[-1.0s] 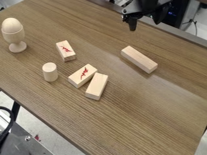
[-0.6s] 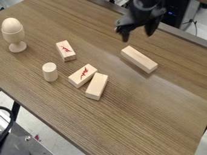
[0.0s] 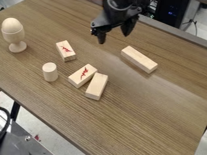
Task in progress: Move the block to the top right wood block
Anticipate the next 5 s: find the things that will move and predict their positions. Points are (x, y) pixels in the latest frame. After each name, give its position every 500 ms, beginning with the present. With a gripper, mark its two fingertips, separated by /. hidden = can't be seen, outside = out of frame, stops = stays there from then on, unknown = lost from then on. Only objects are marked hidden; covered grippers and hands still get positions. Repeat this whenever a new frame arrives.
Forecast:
wooden block with red logo: (66, 51) (66, 51) (66, 51) (66, 51) (66, 51) (66, 51) (66, 51) (73, 47) (84, 41) (95, 35) (108, 34)
black robot gripper: (102, 43)/(126, 36) (89, 43)/(114, 35) (76, 52)/(100, 44) (67, 55)/(90, 46) (61, 51)/(84, 43) (59, 55)/(82, 46) (56, 57)/(79, 49) (63, 53)/(83, 46) (76, 46)/(93, 39) (90, 39)/(103, 31) (105, 38)/(116, 30)

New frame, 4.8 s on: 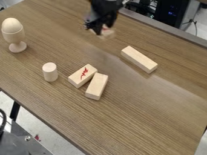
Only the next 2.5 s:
wooden block with red logo: (102, 31) (117, 38) (132, 46) (141, 53) (143, 55) (143, 55)
black robot gripper: (98, 35)/(110, 27) (114, 43)/(124, 35) (130, 51)/(139, 42) (140, 58)/(148, 49) (140, 59)/(149, 50) (138, 60)/(152, 49)

